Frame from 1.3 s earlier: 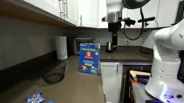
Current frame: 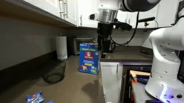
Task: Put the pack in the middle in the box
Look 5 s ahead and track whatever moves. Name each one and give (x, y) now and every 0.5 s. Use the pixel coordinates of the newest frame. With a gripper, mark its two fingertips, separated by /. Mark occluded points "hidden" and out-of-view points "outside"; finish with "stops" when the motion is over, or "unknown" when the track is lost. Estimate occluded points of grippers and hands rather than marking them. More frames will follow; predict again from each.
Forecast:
small blue snack pack: (50, 102) (50, 102) (50, 102) (50, 102) (50, 102) (50, 102) hidden hidden hidden (67, 91) (79, 65)
gripper: (99, 51)/(103, 58) (79, 63)/(83, 70) (64, 77)/(69, 85) (59, 84)/(65, 93) (57, 85)/(63, 95) (55, 96)/outside (50, 101)/outside outside outside (73, 92)/(74, 93) (85, 67)/(86, 68)

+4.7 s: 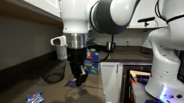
small blue snack pack: (72, 84) (81, 56) (86, 37) (92, 33) (94, 33) (93, 33) (91, 36) (90, 40) (90, 43) hidden hidden
gripper: (78, 85)/(79, 86) (86, 57)/(87, 58) (89, 40)/(89, 41) (95, 37)/(95, 38) (96, 37)/(96, 37) (95, 36)/(95, 36) (92, 39)/(92, 39) (91, 43)/(90, 44) (91, 45)/(91, 46) (92, 44)/(90, 46) (91, 40)/(89, 44)

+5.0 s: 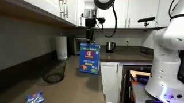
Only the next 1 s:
gripper: (91, 40)/(89, 44) (91, 39)/(88, 42) (88, 45)/(89, 49)

